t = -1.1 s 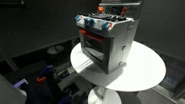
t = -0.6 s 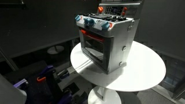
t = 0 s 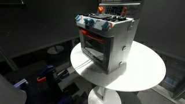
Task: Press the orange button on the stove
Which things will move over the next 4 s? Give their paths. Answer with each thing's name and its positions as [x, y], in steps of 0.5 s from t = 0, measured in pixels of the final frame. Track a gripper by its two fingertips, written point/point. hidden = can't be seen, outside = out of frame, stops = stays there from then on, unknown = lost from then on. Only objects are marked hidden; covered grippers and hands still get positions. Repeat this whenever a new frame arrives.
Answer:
robot gripper: outside outside [122, 5]/[138, 3] [123, 6]/[139, 4] [124, 9]/[139, 8] [124, 9]/[139, 8] [124, 8]/[139, 7] outside outside

